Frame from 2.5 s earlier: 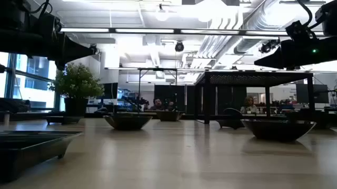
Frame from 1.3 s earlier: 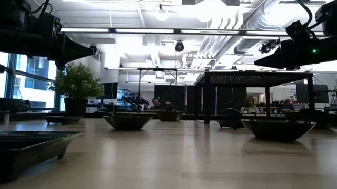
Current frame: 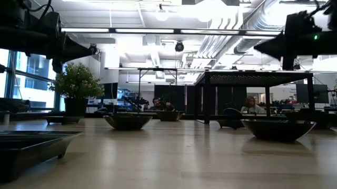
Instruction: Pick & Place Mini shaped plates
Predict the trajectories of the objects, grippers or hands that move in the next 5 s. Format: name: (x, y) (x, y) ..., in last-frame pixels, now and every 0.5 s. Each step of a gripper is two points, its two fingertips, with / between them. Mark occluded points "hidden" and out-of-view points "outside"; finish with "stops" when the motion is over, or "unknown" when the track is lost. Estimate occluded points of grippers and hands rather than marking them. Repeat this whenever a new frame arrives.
black oval dish: (279, 130) (279, 130) (279, 130) (279, 130) (279, 130) (255, 93) (213, 24) (209, 67) (223, 73) hidden hidden
robot's left gripper: (92, 53)/(92, 53) (92, 52)/(92, 52) (92, 53)/(92, 53) (92, 55)/(92, 55) (91, 57)/(91, 57) stops
robot's right gripper: (254, 45)/(254, 46) (250, 15)/(250, 15) (269, 43)/(269, 43) (293, 97)/(295, 106) (279, 128)/(281, 132) (262, 96)/(262, 97) (217, 34)/(218, 35) (217, 68)/(217, 69) (219, 79)/(219, 79) (219, 75)/(220, 76) (216, 40)/(217, 41)

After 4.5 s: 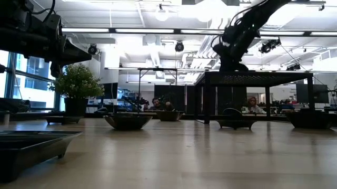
robot's left gripper: (91, 58)/(91, 58) (91, 60)/(91, 60) (94, 59)/(94, 59) (101, 71)/(101, 71) (45, 61)/(44, 60) outside outside outside outside outside outside
robot's right gripper: (219, 75)/(220, 76) (216, 40)/(217, 41) (250, 44)/(250, 45) (252, 50)/(252, 50) (252, 50)/(252, 50) (254, 50)/(254, 50) (254, 52)/(254, 52) (252, 52)/(252, 53) (253, 53)/(253, 53) (252, 55)/(252, 55) (251, 56)/(251, 56)

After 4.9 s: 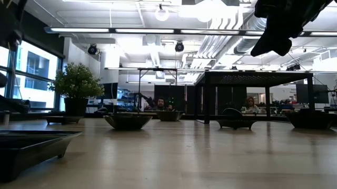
black hexagonal dish: hidden (46, 44) (132, 61) (171, 64) (173, 64) (169, 65) (169, 62) (174, 56) (205, 44) (245, 61) (249, 70)
robot's left gripper: outside (11, 42)/(11, 42) (133, 63)/(133, 63) (162, 66)/(162, 66) (156, 67)/(156, 67) (157, 62)/(157, 62) (158, 61)/(158, 61) (156, 50)/(160, 45) (153, 17)/(153, 15) stops
robot's right gripper: (252, 56)/(252, 56) (250, 53)/(250, 53) (245, 45)/(245, 45) (217, 46)/(218, 48) (194, 41)/(200, 48) (182, 52)/(186, 54) (183, 56)/(183, 56) (185, 52)/(185, 52) (224, 37)/(224, 37) (253, 56)/(253, 56) (254, 66)/(254, 66)

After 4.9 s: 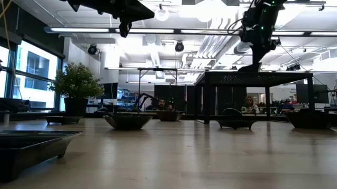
shallow black footed plate: (236, 124) (236, 124) (236, 124) (236, 124) (236, 124) (236, 124) (236, 124) (235, 124) (226, 80) (233, 55) (242, 62)
deep black angular dish: (311, 120) (311, 120) (311, 120) (311, 120) (311, 120) (311, 120) (310, 120) (304, 120) (296, 121) (293, 121) (293, 121)
robot's left gripper: (154, 16)/(154, 16) (154, 16)/(154, 16) (152, 24)/(152, 24) (148, 35)/(148, 35) (143, 47)/(143, 47) (142, 54)/(142, 54) (141, 55)/(141, 55) stops
robot's right gripper: (254, 65)/(254, 65) (252, 69)/(252, 69) (253, 66)/(255, 66) (246, 43)/(246, 43) (249, 42)/(249, 42) (252, 97)/(255, 101) (240, 121)/(244, 124) (237, 124)/(238, 124) (226, 91)/(226, 91) (236, 48)/(237, 48) (249, 69)/(250, 69)

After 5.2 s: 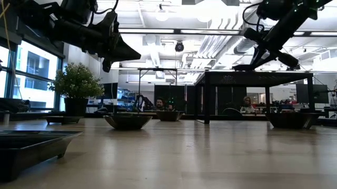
robot's left gripper: (141, 57)/(141, 57) (141, 57)/(141, 57) (141, 57)/(141, 57) (140, 59)/(140, 59) (140, 60)/(140, 60) (139, 62)/(139, 62) stops
robot's right gripper: (249, 70)/(249, 70) (242, 75)/(244, 75) (243, 72)/(245, 74) (256, 53)/(258, 54) (278, 51)/(278, 52) outside outside outside outside outside (232, 28)/(232, 28)

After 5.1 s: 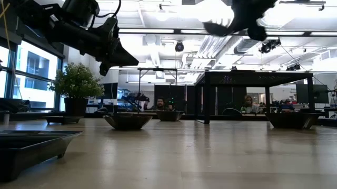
black rectangular footed tray: (31, 152) (31, 152) (31, 152) (31, 152) (31, 152) (31, 152) (30, 152) (30, 152) (42, 144) (109, 105) (175, 67)
robot's left gripper: (138, 64)/(138, 64) (138, 64)/(138, 64) (138, 64)/(138, 64) (135, 71)/(135, 71) (131, 77)/(131, 77) (118, 69)/(118, 69) (83, 67)/(82, 65) (61, 119)/(53, 109) (34, 146)/(26, 142) (31, 115)/(31, 115) (166, 61)/(166, 60)
robot's right gripper: (226, 35)/(226, 35) (219, 65)/(219, 65) (219, 72)/(220, 72) (220, 62)/(221, 63) (235, 35)/(235, 35) (259, 46)/(259, 46) (248, 49)/(248, 49) (247, 47)/(247, 47) (245, 47)/(245, 47) (243, 47)/(243, 47) (243, 44)/(243, 45)

